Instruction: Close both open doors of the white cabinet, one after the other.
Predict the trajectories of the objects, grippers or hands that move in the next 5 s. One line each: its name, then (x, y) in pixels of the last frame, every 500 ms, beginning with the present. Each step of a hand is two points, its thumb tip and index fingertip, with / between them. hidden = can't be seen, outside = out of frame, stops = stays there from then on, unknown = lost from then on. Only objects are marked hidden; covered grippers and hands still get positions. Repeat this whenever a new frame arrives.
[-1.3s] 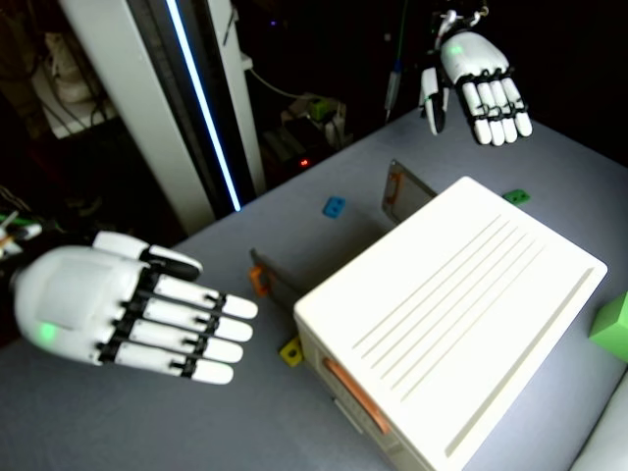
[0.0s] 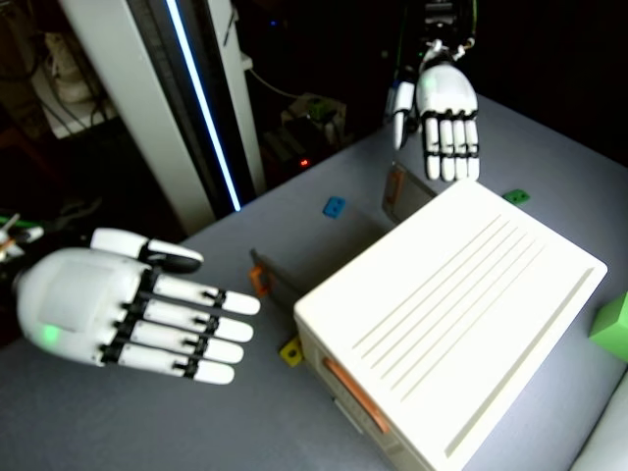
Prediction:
translucent cabinet door with orange handle: (408, 199) (408, 199) (403, 202) (401, 210) (399, 218) (397, 227) hidden hidden hidden hidden hidden
translucent cabinet door with orange handle: (280, 288) (280, 288) (280, 288) (280, 288) (280, 288) (280, 288) (280, 288) (280, 288) (288, 284) (302, 276) (316, 271)
left robot hand: (202, 260)/(259, 306) (203, 259)/(260, 306) (204, 261)/(261, 305) (204, 261)/(261, 306) (205, 262)/(262, 307) (205, 262)/(262, 308) (205, 255)/(264, 299) (206, 249)/(265, 291) (217, 241)/(276, 281) (233, 232)/(294, 265) (250, 225)/(313, 254)
right robot hand: (397, 148)/(433, 178) (389, 153)/(422, 184) (379, 156)/(410, 191) (371, 162)/(400, 198) (364, 168)/(392, 206) (357, 175)/(384, 214) (356, 170)/(381, 209) (368, 158)/(397, 194) (385, 148)/(422, 179) (398, 139)/(442, 165) (403, 135)/(450, 158)

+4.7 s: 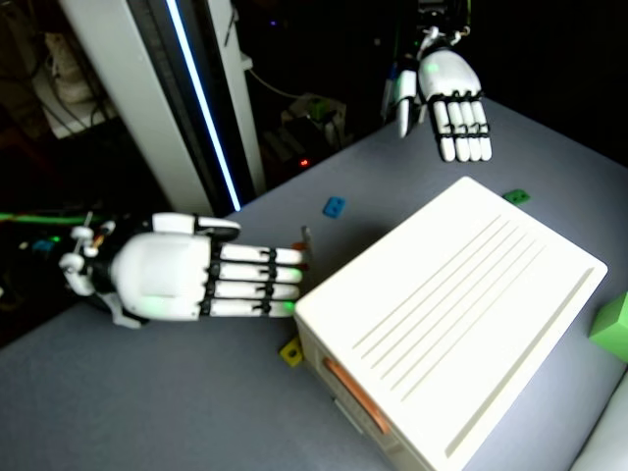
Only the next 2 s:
left robot hand: (239, 228)/(301, 258) (258, 224)/(322, 250) (271, 214)/(337, 237) (247, 188)/(317, 210) (224, 169)/(297, 194)
right robot hand: (403, 135)/(449, 160) (403, 134)/(451, 158) (404, 134)/(451, 157) (407, 127)/(459, 145) (428, 111)/(495, 114)

